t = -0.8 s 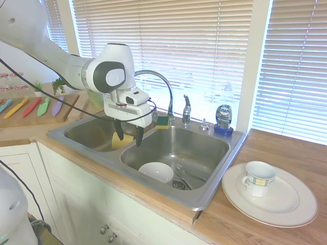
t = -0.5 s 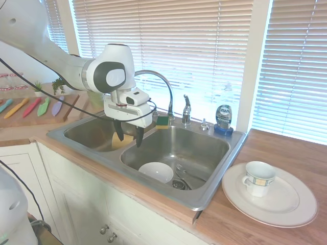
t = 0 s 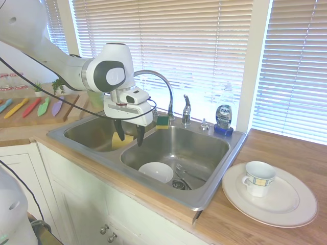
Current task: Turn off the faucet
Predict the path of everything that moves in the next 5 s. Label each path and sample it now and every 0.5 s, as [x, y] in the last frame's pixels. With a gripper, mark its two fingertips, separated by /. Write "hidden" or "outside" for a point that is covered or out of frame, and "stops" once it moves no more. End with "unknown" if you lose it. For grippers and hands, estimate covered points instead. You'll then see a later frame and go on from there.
gripper: [140, 144]/[125, 138] [139, 143]/[127, 138] [136, 139]/[132, 138] [157, 117]/[157, 116] [171, 99]/[171, 99] [182, 92]/[182, 92] [188, 93]/[188, 93] [187, 93]/[187, 93] [185, 97]/[185, 97] [184, 102]/[184, 102] [182, 103]/[182, 103]

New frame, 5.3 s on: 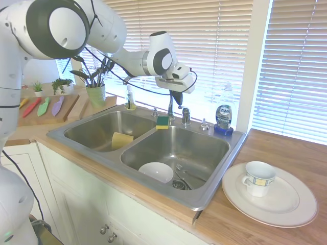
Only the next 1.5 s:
gripper: [180, 103]/[180, 103] [171, 122]/[171, 122] [153, 134]/[153, 134] [129, 144]/[129, 144]

